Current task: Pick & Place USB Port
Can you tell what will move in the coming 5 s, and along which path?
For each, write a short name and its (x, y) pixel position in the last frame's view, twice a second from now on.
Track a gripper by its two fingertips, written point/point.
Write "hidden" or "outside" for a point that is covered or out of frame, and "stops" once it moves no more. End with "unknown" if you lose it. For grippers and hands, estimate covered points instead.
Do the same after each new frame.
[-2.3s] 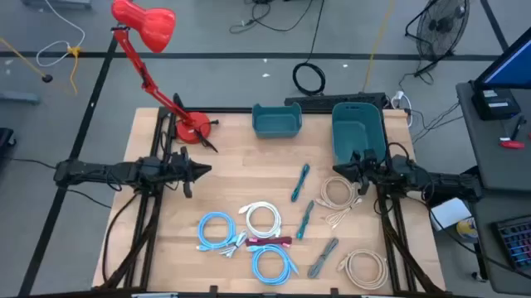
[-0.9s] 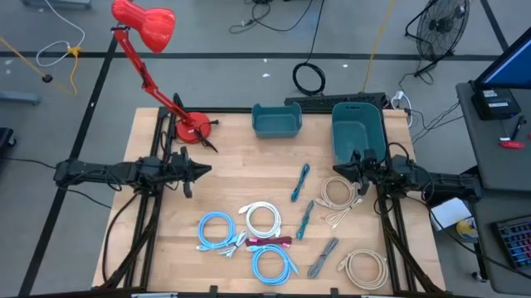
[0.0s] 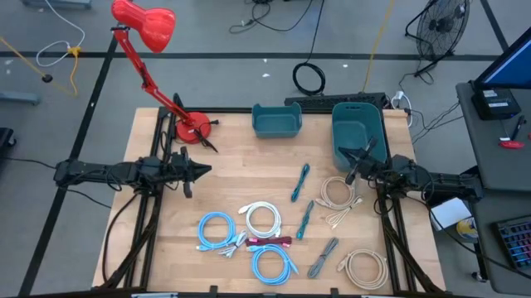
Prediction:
robot's left gripper: (213, 169)/(213, 170) (213, 169)/(213, 170) (205, 155)/(205, 156) (201, 153)/(201, 154) (203, 154)/(202, 154) (203, 155)/(203, 156) (197, 159)/(196, 159) (200, 187)/(199, 188) (224, 188)/(224, 189) (224, 194)/(224, 195) (234, 196)/(235, 197)
robot's right gripper: (337, 151)/(337, 151) (337, 151)/(337, 151) (359, 134)/(359, 134) (377, 142)/(377, 142) (315, 187)/(315, 187) (299, 197)/(299, 197) (294, 182)/(293, 181) (301, 177)/(294, 170) (298, 180)/(299, 171) (308, 185)/(313, 178) (294, 193)/(298, 191)

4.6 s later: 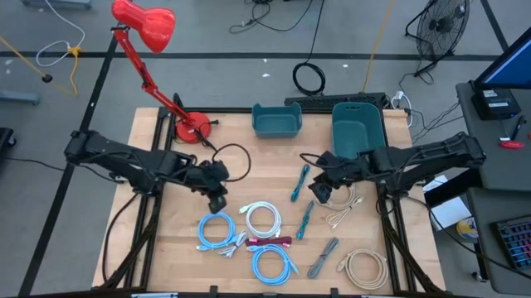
robot's left gripper: (228, 192)/(229, 193) (235, 196)/(236, 197) (244, 196)/(244, 197) stops
robot's right gripper: (308, 187)/(313, 181) (293, 194)/(296, 192) (290, 189)/(289, 186) (291, 193)/(292, 190) (305, 219)/(307, 213) (315, 222)/(317, 214) (334, 222)/(336, 213) (334, 215)/(337, 207) (333, 211)/(336, 203) (334, 209)/(337, 200) (338, 204)/(341, 196)

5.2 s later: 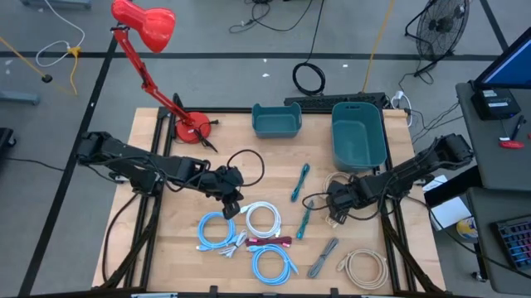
beige coiled cable: (339, 188) (342, 191) (332, 184) (341, 144) (358, 132) (365, 140) (364, 147) (363, 148) (363, 149) (359, 152) (359, 153)
robot's left gripper: (243, 198)/(244, 199) (243, 198)/(244, 199) (244, 196)/(245, 197) (244, 198)/(245, 200) (242, 206)/(242, 207) stops
robot's right gripper: (340, 204)/(344, 197) (342, 205)/(343, 204) (309, 198)/(309, 196) (328, 152)/(329, 151) (344, 137)/(345, 136) (351, 149)/(353, 148) (353, 159)/(354, 157) (353, 160)/(354, 159) (353, 159)/(355, 155) (353, 160)/(357, 154) (376, 154)/(377, 154)

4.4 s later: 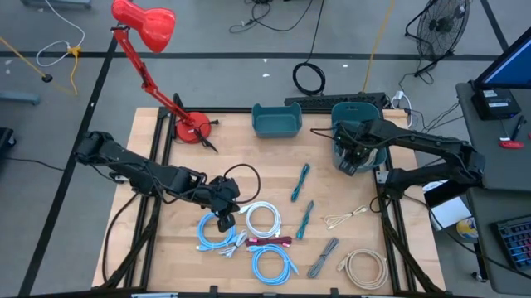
robot's left gripper: (239, 209)/(240, 211) (240, 209)/(240, 210) (241, 207)/(241, 208) (240, 209)/(240, 210) (239, 211)/(239, 212) (239, 210)/(240, 211) (240, 209)/(240, 210) (242, 204)/(242, 205) (256, 195)/(256, 196) (259, 191)/(260, 192) (262, 191)/(263, 191)
robot's right gripper: (352, 160)/(356, 154) (375, 157)/(378, 154) (376, 148)/(376, 148) (372, 145)/(372, 145) (376, 152)/(376, 152) (369, 155)/(369, 155) (360, 143)/(360, 143) (332, 139)/(332, 139) (332, 195)/(332, 195) (347, 217)/(347, 217) (351, 230)/(350, 223)

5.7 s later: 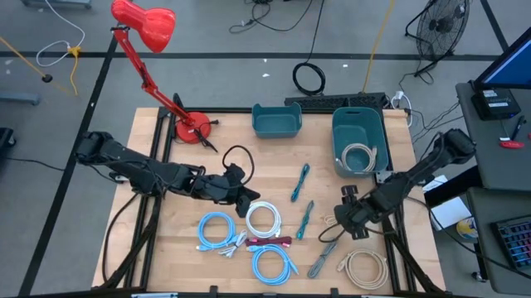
cream bundled USB cable: (345, 217) (344, 216) (342, 214) (310, 171) (278, 129) (277, 124) (280, 123) (278, 123) (277, 128) stops
robot's left gripper: (260, 196)/(261, 196) (260, 195)/(261, 196) (261, 192)/(261, 193) (259, 196)/(260, 197) (234, 177)/(234, 178) (220, 167)/(220, 168) (219, 169)/(220, 170) (219, 171)/(220, 171) (219, 172)/(219, 173) (219, 171)/(220, 172) (220, 168)/(221, 169)
robot's right gripper: (345, 222)/(343, 210) (351, 221)/(350, 213) (342, 220)/(342, 220) (302, 173)/(302, 173) (279, 129)/(279, 129) (275, 122)/(275, 122) (280, 122)/(280, 122) (276, 124)/(277, 121) (275, 122)/(276, 118) (279, 151)/(281, 145) (299, 197)/(298, 189)

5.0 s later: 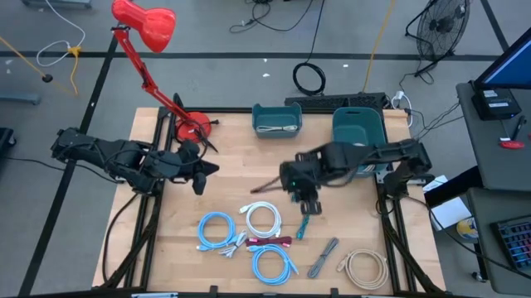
gray bundled USB cable: (323, 258) (323, 258) (323, 258) (323, 258) (318, 253) (305, 238) (289, 195) (284, 168) (282, 166) (279, 166) (277, 166)
robot's left gripper: (220, 168)/(221, 169) (247, 188)/(248, 189) (259, 206)/(260, 207) (261, 209)/(261, 209) (260, 210)/(261, 211) (261, 204)/(261, 205) (234, 183)/(235, 184) (263, 165)/(264, 169) (278, 160)/(277, 170) (280, 170)/(279, 173) (278, 162)/(278, 162)
robot's right gripper: (299, 197)/(298, 189) (318, 241)/(315, 233) (333, 257)/(329, 250) (331, 253)/(328, 246) (333, 255)/(330, 248) (320, 240)/(320, 239) (294, 203)/(294, 202) (290, 178)/(290, 177) (286, 178)/(286, 178) stops

